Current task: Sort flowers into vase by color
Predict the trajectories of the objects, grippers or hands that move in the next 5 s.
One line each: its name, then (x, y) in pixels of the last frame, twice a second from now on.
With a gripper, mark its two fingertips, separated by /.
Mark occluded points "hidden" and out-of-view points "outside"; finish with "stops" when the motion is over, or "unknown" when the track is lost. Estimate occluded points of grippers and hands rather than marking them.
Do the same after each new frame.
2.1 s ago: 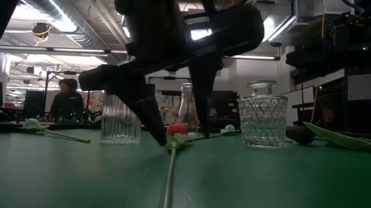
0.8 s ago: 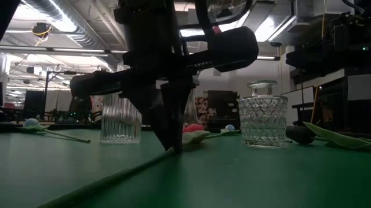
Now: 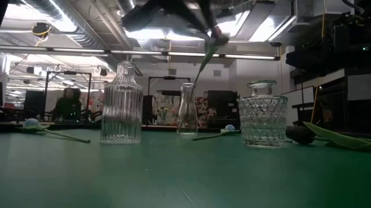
red tulip: (177, 38) (181, 26) (186, 21) (191, 21) (196, 23) (194, 33) (192, 43) (191, 55) (192, 67) (195, 70) (196, 72)
robot's left gripper: (217, 40)/(217, 40) outside (186, 13)/(186, 13) (208, 9)/(208, 9) (196, 5)/(196, 5) (185, 20)/(186, 20) (189, 34)/(190, 33) (193, 49)/(193, 49) (192, 60)/(192, 60) (197, 67)/(198, 67) (190, 63)/(197, 59)

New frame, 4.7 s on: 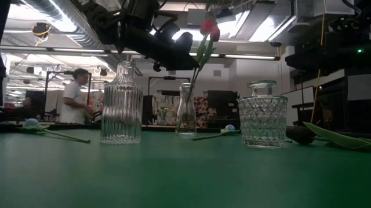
red tulip: hidden hidden hidden hidden hidden hidden hidden (367, 134) (354, 128) (327, 82) (291, 54)
robot's left gripper: (194, 68)/(199, 66) (185, 57)/(193, 53) (178, 46)/(186, 39) (172, 38)/(179, 30) (169, 39)/(175, 32) (168, 40)/(175, 32) (168, 40)/(175, 32) (168, 41)/(175, 33) (169, 41)/(176, 32) (176, 31)/(180, 19) (182, 10)/outside
robot's right gripper: (287, 63)/(288, 66) (287, 60)/(288, 65) (314, 55)/(311, 64) (348, 68)/(348, 83) outside outside outside outside outside (327, 83)/(328, 83) (275, 21)/(276, 22)

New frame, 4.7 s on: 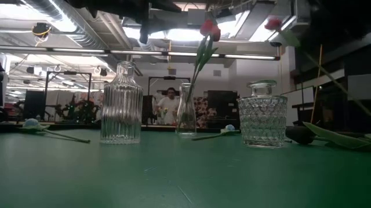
red tulip: (317, 64) (275, 48) (233, 32) (210, 23) (205, 21) (201, 20) (199, 20) (201, 20) stops
robot's left gripper: (179, 25)/(181, 11) outside outside outside outside outside outside outside outside outside outside
robot's right gripper: (299, 49)/(299, 49) (253, 9)/(254, 10) outside outside outside outside outside outside outside outside outside

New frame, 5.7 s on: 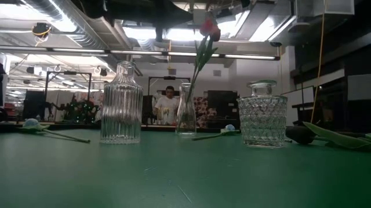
red tulip: (194, 28) (184, 34) (180, 38) (182, 48) (185, 60) (187, 67) (184, 71) (180, 70) stops
robot's left gripper: (192, 17)/(192, 17) (183, 26)/(183, 26) (179, 32)/(179, 32) (184, 49)/(184, 49) (185, 64)/(185, 64) (187, 73)/(187, 72) (181, 82)/(185, 78) (165, 75)/(171, 71) (130, 71)/(135, 61) (52, 96)/(73, 94) (41, 102)/(68, 101)
robot's right gripper: outside outside outside outside outside outside outside outside/(208, 3) (214, 15)/(216, 21) (217, 20)/(219, 25) (222, 27)/(224, 31)

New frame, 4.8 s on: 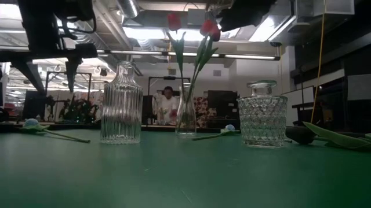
light blue tulip: (51, 131) (51, 131) (51, 131) (54, 129) (71, 119) (88, 108) (121, 55) (130, 24) (132, 20) (134, 20) (135, 24)
robot's left gripper: (45, 97)/(71, 94) (35, 113)/(64, 114) (32, 130)/(62, 130) (34, 138)/(53, 137) (46, 137)/(48, 137) (82, 115)/(83, 114) (130, 53)/(130, 53) outside outside outside outside
robot's right gripper: (220, 25)/(222, 29) (223, 27)/(224, 31) (226, 30)/(226, 34) (226, 30)/(226, 35) (226, 31)/(226, 35) (223, 28)/(224, 33) (216, 18)/(218, 23) (235, 8)/(238, 12) (240, 11)/(243, 15) (239, 14)/(243, 18) (239, 14)/(242, 18)

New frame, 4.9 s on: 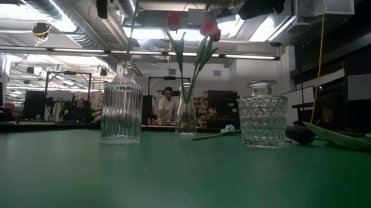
light blue tulip: (134, 22) (137, 33) (138, 37) stops
robot's left gripper: outside (155, 1)/(156, 0) (153, 10)/outside (133, 14)/outside (123, 19)/(127, 5) (122, 25)/(126, 13) (118, 35)/(124, 24) (117, 42)/(124, 32) (116, 44)/(123, 33) stops
robot's right gripper: (239, 14)/(242, 18) (239, 14)/(242, 18) (240, 15)/(243, 19) (239, 28)/(243, 33) (228, 86)/(234, 87) (233, 92)/(225, 91) (235, 118)/(225, 114) (225, 133)/(215, 129) (230, 138)/(220, 134) (240, 126)/(232, 123) (225, 120)/(218, 116)

